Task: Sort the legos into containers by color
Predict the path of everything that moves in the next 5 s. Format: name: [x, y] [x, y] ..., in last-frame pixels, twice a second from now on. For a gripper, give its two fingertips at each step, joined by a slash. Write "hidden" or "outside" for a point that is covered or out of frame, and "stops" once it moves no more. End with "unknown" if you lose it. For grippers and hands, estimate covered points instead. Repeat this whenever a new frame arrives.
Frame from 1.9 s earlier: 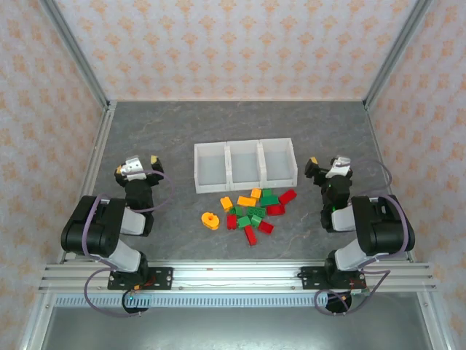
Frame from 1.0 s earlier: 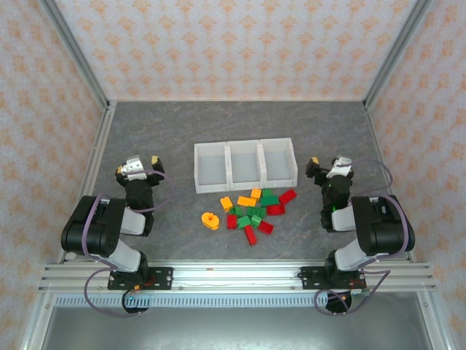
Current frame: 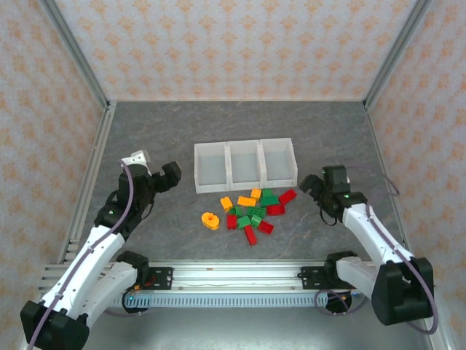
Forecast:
red lego brick: [288, 197] [288, 197] [288, 197] [288, 197] hidden hidden [285, 151] [274, 151] [270, 161] stops
robot's left gripper: [150, 173]/[174, 165] [159, 185]/[183, 177] [162, 186]/[185, 178] [162, 185]/[185, 178] [162, 185]/[185, 178] [165, 186]/[188, 179] [161, 183]/[185, 177] [160, 182]/[185, 179] [161, 183]/[186, 179] [163, 184]/[187, 181] [165, 183]/[189, 182]
robot's right gripper: [307, 185]/[326, 202] [287, 188]/[307, 202] [282, 189]/[302, 202] [287, 194]/[302, 202] [292, 199]/[301, 203] [292, 184]/[298, 187] [282, 147]/[289, 148] [270, 150]/[276, 150] [266, 153]/[285, 153] [271, 174]/[294, 177] [267, 207]/[291, 209]

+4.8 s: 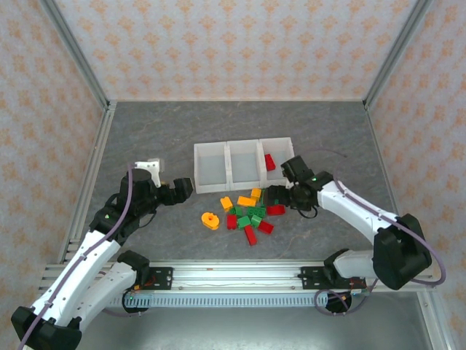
red lego brick: [275, 210] hidden hidden hidden hidden hidden hidden [278, 160] [278, 160] hidden [278, 160]
robot's right gripper: [268, 201]/[293, 204] [266, 212]/[290, 213] [271, 214]/[292, 214] [272, 213]/[289, 212] [276, 207]/[291, 206] [266, 152]/[281, 152] [267, 152]/[286, 152] [269, 152]/[295, 154] [283, 182]/[308, 189] [273, 190]/[296, 197] [271, 195]/[290, 200]

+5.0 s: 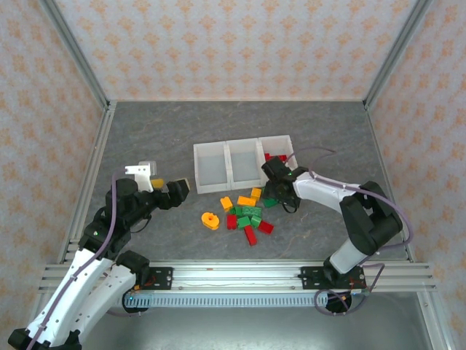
long green lego brick: [272, 201] [281, 205] [285, 206] [284, 206] [282, 206] hidden hidden [242, 163] stops
robot's right gripper: [271, 195]/[291, 200] [285, 197]/[306, 201] [273, 205]/[298, 204] [274, 208]/[293, 206] [275, 202]/[288, 201] [248, 142]/[261, 144] [237, 150]/[253, 151] [235, 148]/[258, 150] [256, 170]/[276, 172] [268, 188]/[283, 188] [266, 190]/[280, 190]

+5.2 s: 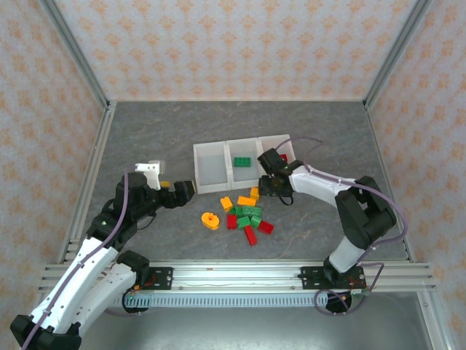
small green lego brick: hidden hidden [267, 198] hidden hidden hidden hidden [246, 174] stops
robot's right gripper: [264, 190]/[279, 190] [257, 189]/[272, 189] [256, 189]/[270, 189] [262, 199]/[278, 199] [263, 199]/[278, 199] [267, 198]/[276, 198] [248, 154]/[258, 154] [238, 163]/[258, 162] [256, 179]/[276, 173] [266, 223]/[277, 199] [265, 232]/[273, 208]

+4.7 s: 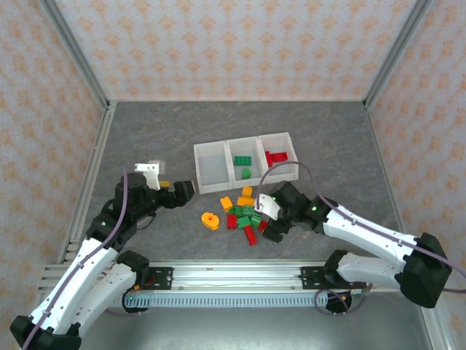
robot's right gripper: [266, 230]/[275, 204] [265, 231]/[274, 208] [263, 229]/[272, 207] [267, 226]/[273, 213] [267, 214]/[270, 210] [269, 227]/[277, 207] [270, 228]/[275, 212] [270, 227]/[272, 220] [262, 201]/[265, 195] [275, 156]/[281, 152] [276, 156]/[285, 150]

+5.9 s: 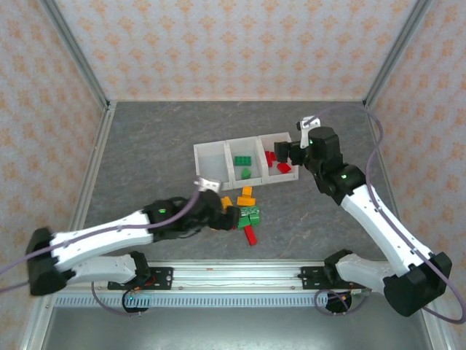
long red lego brick: [250, 235] [250, 235] [250, 235] hidden hidden hidden hidden hidden [273, 168] stops
robot's left gripper: [209, 206]/[235, 211] [234, 232]/[258, 235] [243, 232]/[263, 233] [243, 234]/[256, 234] [251, 233]/[256, 233] [267, 197]/[272, 197] [273, 155]/[278, 155] [275, 149]/[282, 149] [270, 146]/[287, 148] [248, 157]/[274, 162] [255, 201]/[275, 207]
robot's right gripper: [281, 143]/[309, 138] [286, 158]/[314, 154] [290, 161]/[317, 157] [292, 167]/[318, 164] [287, 178]/[313, 176] [309, 169]/[336, 171] [324, 169]/[352, 174] stops

